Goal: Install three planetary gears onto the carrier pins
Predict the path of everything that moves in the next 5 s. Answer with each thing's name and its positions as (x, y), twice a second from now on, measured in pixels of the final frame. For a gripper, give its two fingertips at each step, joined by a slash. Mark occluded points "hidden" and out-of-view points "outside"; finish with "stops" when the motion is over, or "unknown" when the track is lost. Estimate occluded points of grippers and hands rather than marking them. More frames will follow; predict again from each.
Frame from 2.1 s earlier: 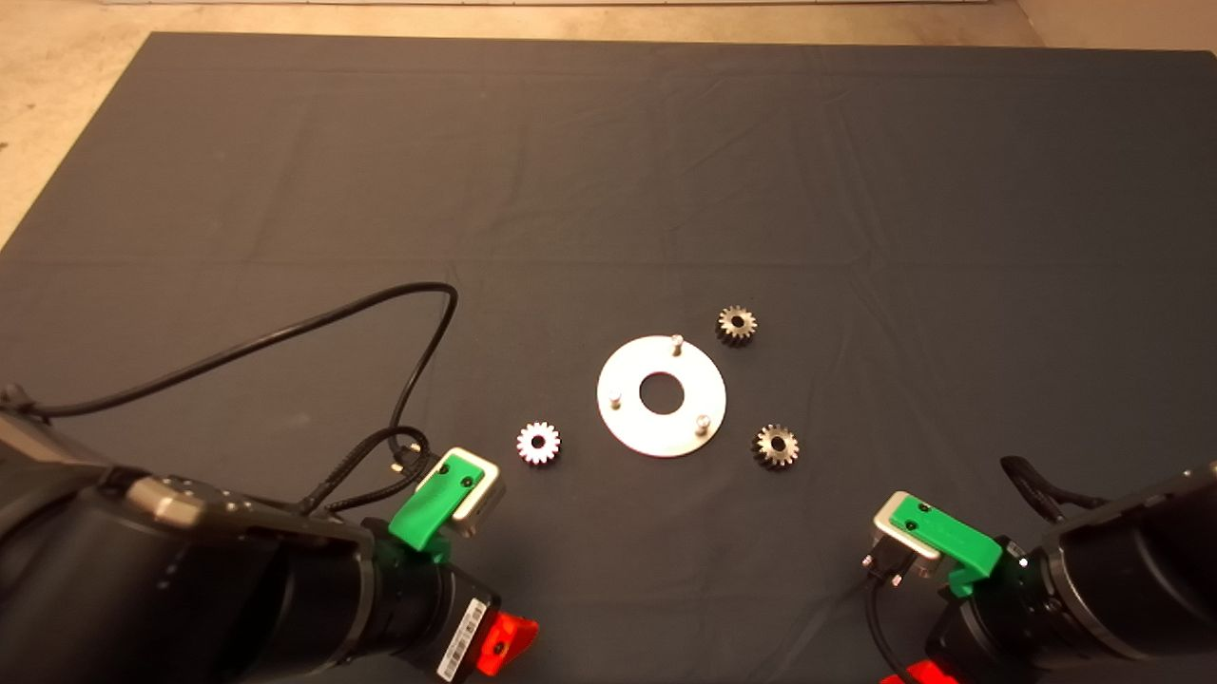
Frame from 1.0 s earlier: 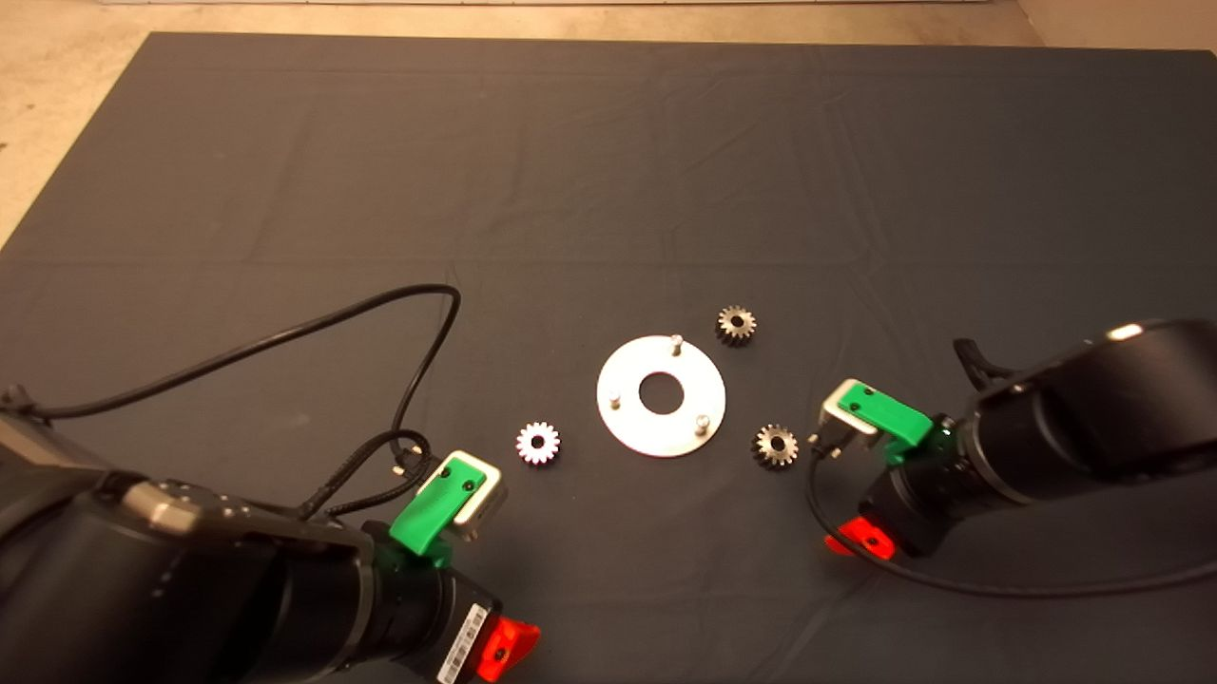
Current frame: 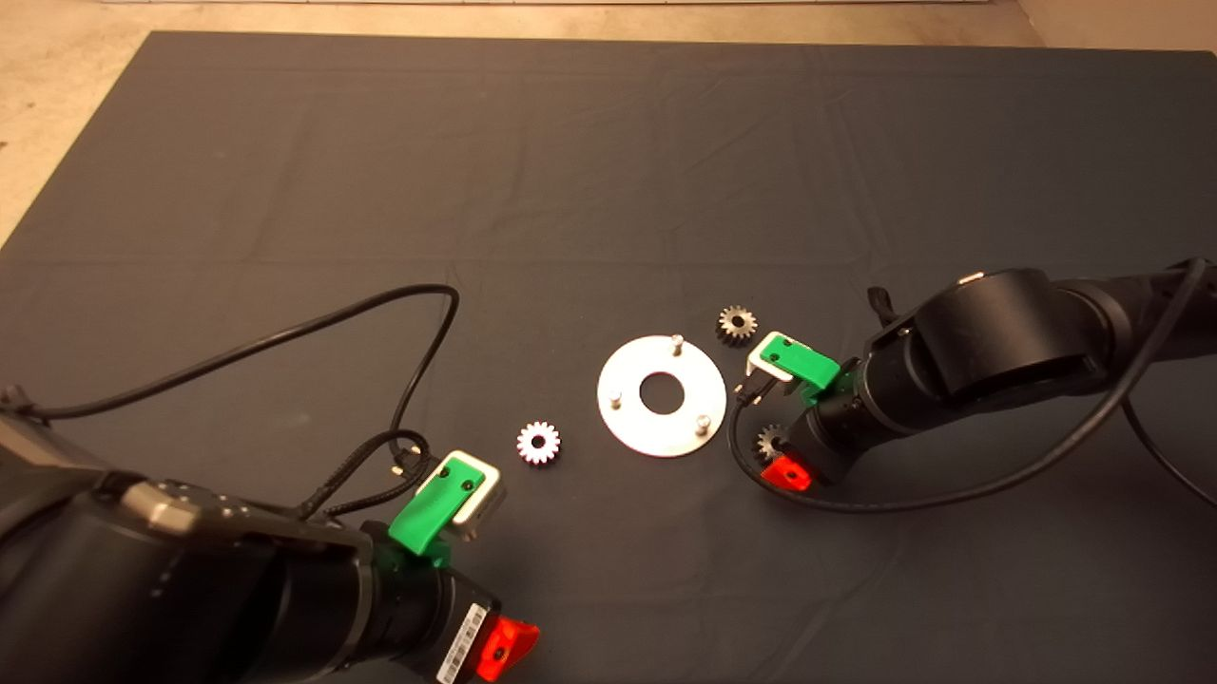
dark steel gear: (776, 445) (776, 445) (776, 445) (776, 445) (776, 445) (776, 445) (776, 445) (776, 444) (778, 442) (780, 432) (781, 413)
robot's right gripper: (769, 476)/(820, 415) (765, 466)/(815, 406) (764, 486)/(813, 426) (765, 483)/(808, 430) (763, 484)/(801, 437) (760, 485)/(794, 443) (758, 472)/(789, 434) (760, 461)/(785, 432) (762, 459)/(783, 434) (767, 457)/(787, 434) (770, 437)/(788, 415)

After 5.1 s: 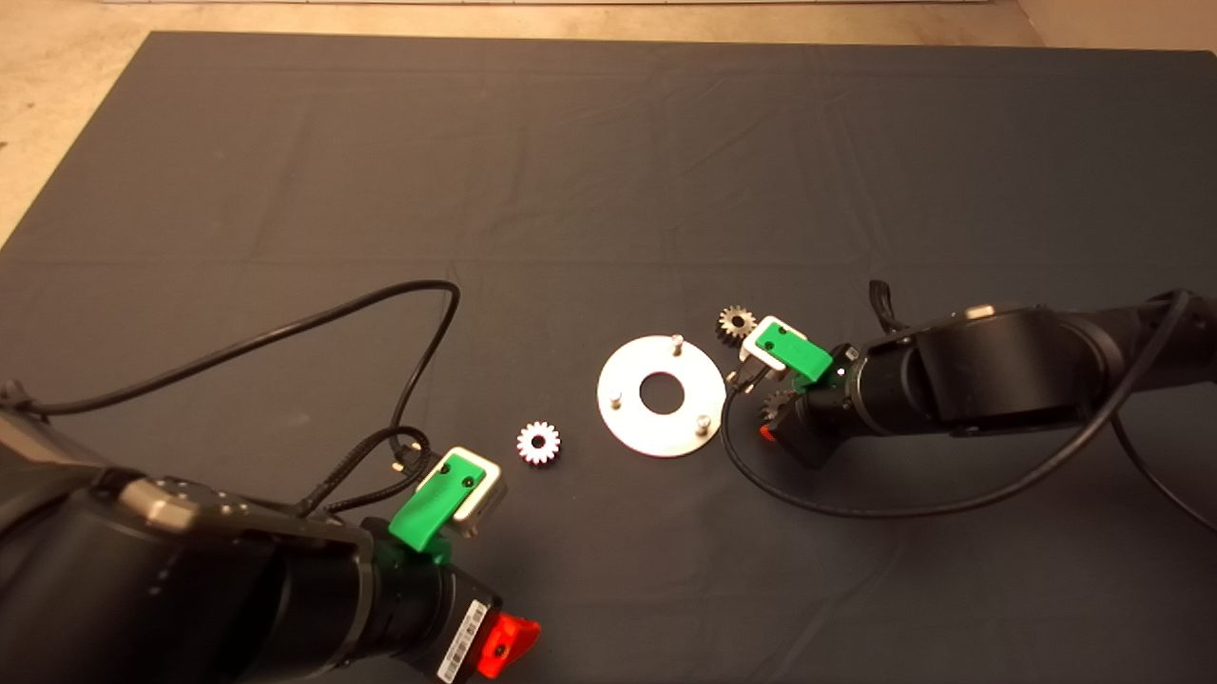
dark steel gear: (782, 410) (771, 382) (745, 399) (720, 409) (715, 422) (716, 420) (714, 419) stops
robot's right gripper: (769, 430)/(788, 408) (764, 394)/(784, 371) (739, 411)/(759, 387) (713, 423)/(732, 397) (705, 434)/(724, 411) (705, 437)/(724, 414) (705, 429)/(724, 407) (703, 433)/(722, 412) (700, 431)/(720, 410) stops

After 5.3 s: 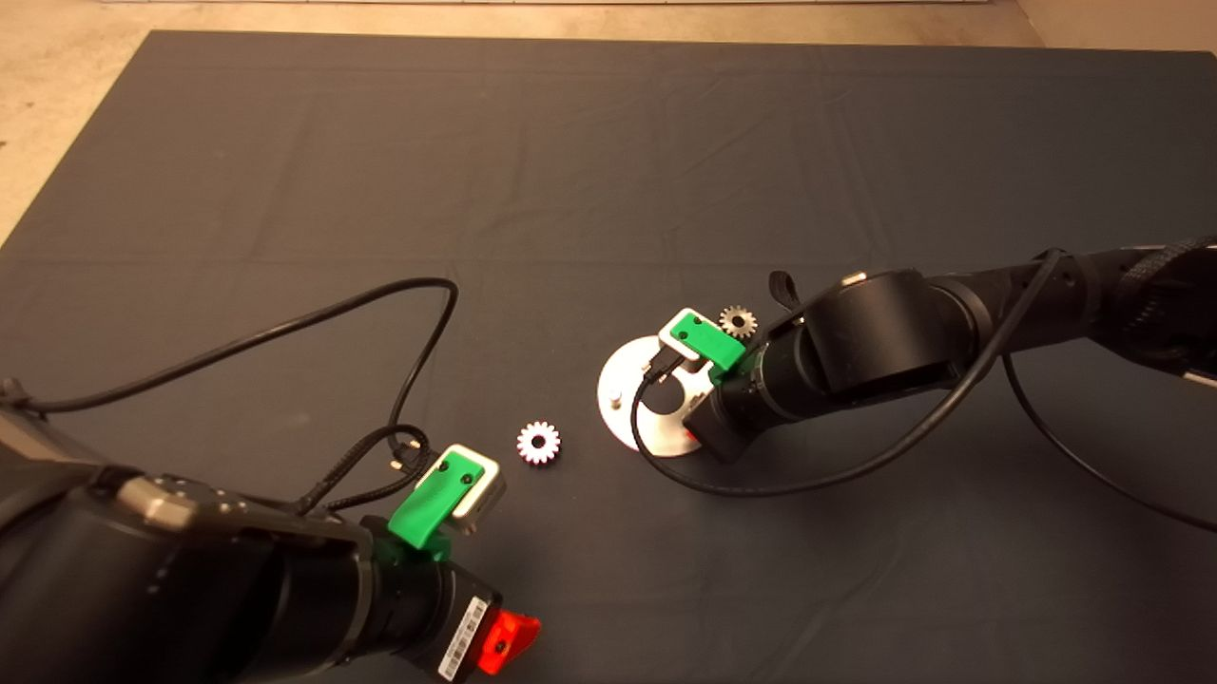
robot's right gripper: (692, 425)/(712, 404) (687, 424)/(707, 403) (686, 436)/(706, 415) (686, 436)/(706, 416) (686, 437)/(706, 415) (685, 440)/(708, 415) (684, 444)/(717, 409) (690, 424)/(729, 383) (705, 391)/(743, 348) (739, 320)/(778, 286) (741, 322)/(779, 288)

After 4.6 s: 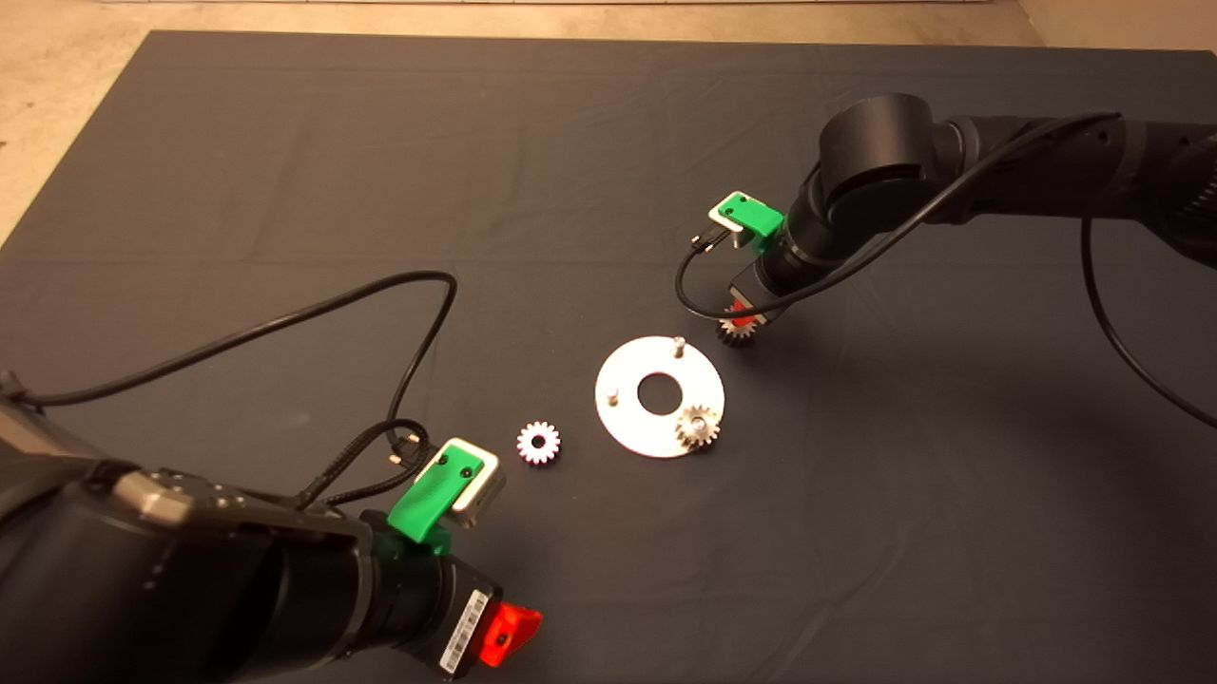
robot's right gripper: (740, 318)/(780, 285) (740, 324)/(778, 289) (749, 337)/(787, 304) (742, 358)/(780, 325) (726, 355)/(763, 325) (730, 348)/(767, 320) (726, 344)/(763, 317) (718, 343)/(756, 316) (718, 343)/(758, 315) (723, 340)/(756, 316) (727, 337)/(752, 319)

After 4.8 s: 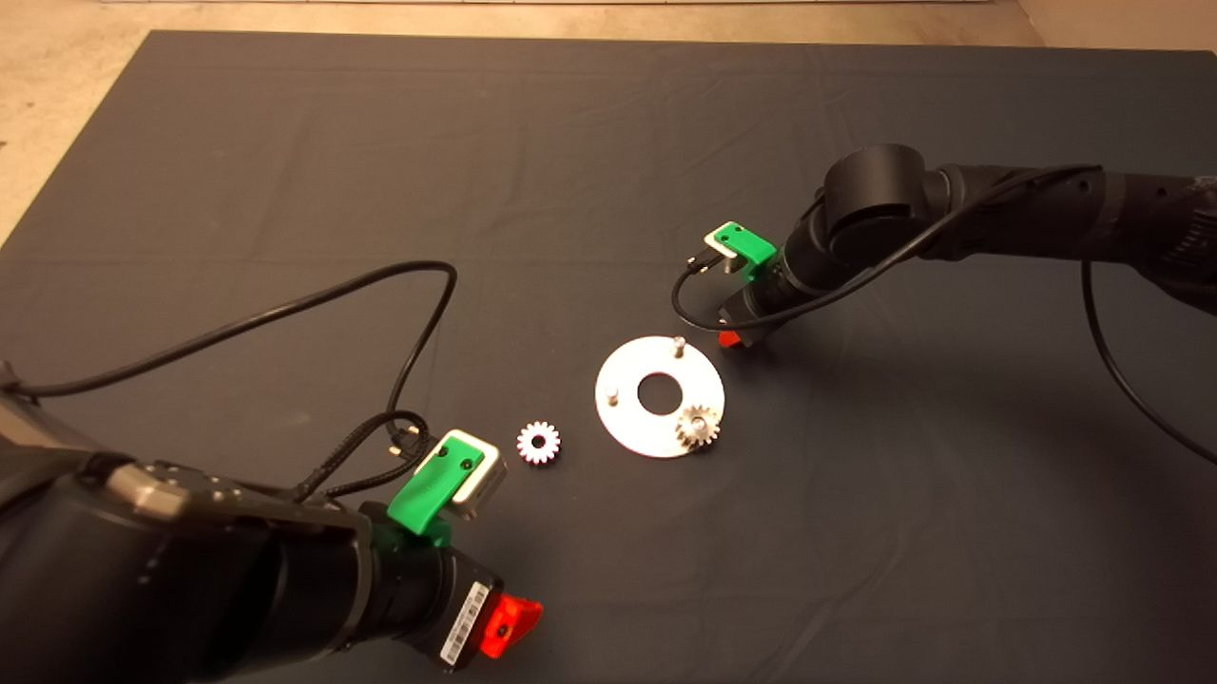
dark steel gear: (736, 325) (738, 325) (738, 325) (738, 325) (734, 318) (736, 303) (728, 310) (718, 309) (710, 307) (705, 312) (700, 317)
robot's right gripper: (725, 338)/(754, 318) (729, 336)/(751, 320) (730, 335)/(752, 320) (730, 335)/(752, 320) (730, 327)/(750, 312) (732, 312)/(752, 297) (727, 321)/(746, 305) (721, 313)/(740, 296) (707, 323)/(727, 304) (703, 324)/(722, 306) (696, 325)/(715, 306)

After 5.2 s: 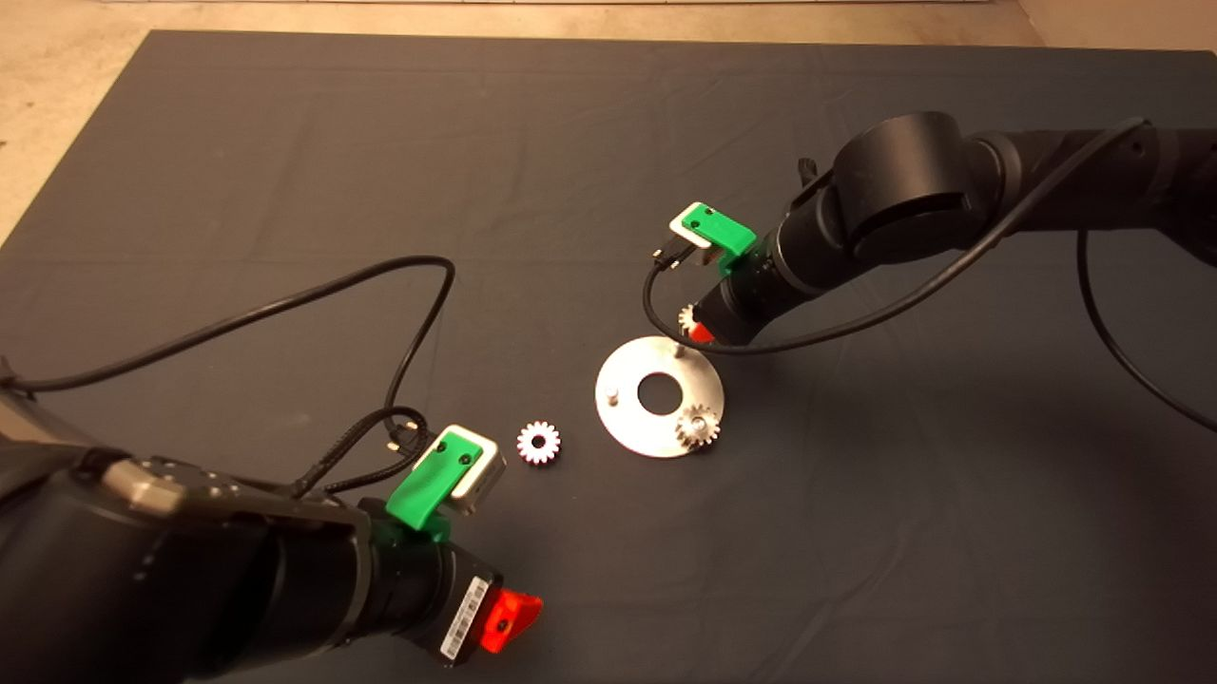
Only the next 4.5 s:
dark steel gear: (698, 319) (692, 324) (687, 329) (685, 331) (685, 337) (686, 342) (685, 342) (687, 326) stops
robot's right gripper: (696, 331)/(715, 313) (695, 340)/(713, 322) (686, 340)/(704, 322) (684, 341)/(702, 322) (685, 354)/(703, 336) (685, 353)/(703, 335) (683, 351)/(701, 332) (684, 335)/(702, 317) stops

